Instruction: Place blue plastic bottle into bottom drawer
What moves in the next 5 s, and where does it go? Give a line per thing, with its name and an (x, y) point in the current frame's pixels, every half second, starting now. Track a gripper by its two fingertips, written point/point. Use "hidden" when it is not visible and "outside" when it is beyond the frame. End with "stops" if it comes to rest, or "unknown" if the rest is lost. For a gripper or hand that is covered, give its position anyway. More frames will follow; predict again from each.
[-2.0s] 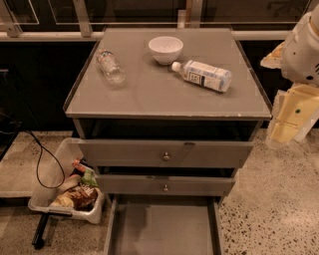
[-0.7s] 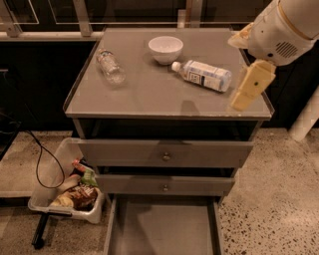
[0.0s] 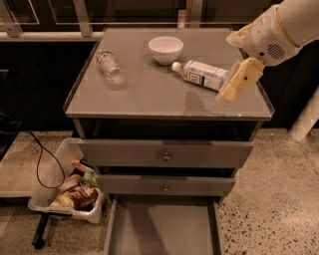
robot gripper with yellow fingers: (220, 101)/(227, 39) (214, 98)/(226, 42) (207, 96)/(223, 46) (203, 96)/(221, 52) (199, 94)/(218, 55) (198, 93)/(215, 58) (197, 91)/(213, 62) (200, 86)/(206, 70) (200, 84)/(206, 70) (202, 85)/(208, 71) (207, 89)/(213, 74)

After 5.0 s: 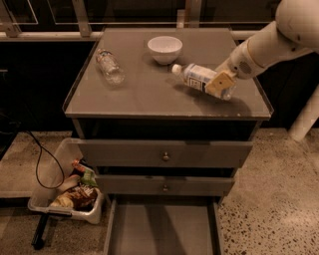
blue-labelled plastic bottle: (205, 82) (215, 95) (226, 114) (224, 142) (216, 159) (204, 170) (195, 185) (194, 186) (190, 193) (187, 204) (183, 215)
robot gripper with yellow fingers: (207, 89)/(213, 74) (220, 105)/(226, 85) (231, 128)/(239, 105) (231, 159)/(237, 133) (223, 176)/(228, 151) (210, 186)/(215, 164) (198, 199)/(205, 179) (197, 200)/(203, 180) (194, 207)/(200, 188) (190, 217)/(196, 199) (187, 228)/(192, 210)

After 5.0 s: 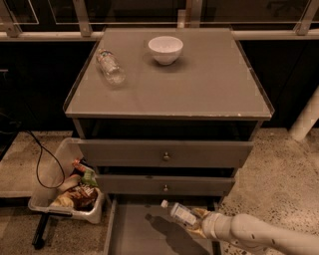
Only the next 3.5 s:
blue-labelled plastic bottle: (183, 215) (180, 214) (179, 215) (178, 218) (176, 219) stops
robot gripper with yellow fingers: (187, 228)/(192, 210) (183, 227)/(190, 210) (182, 227)/(189, 211) (180, 230)/(187, 214) (179, 231)/(186, 215) (178, 231)/(185, 215) stops

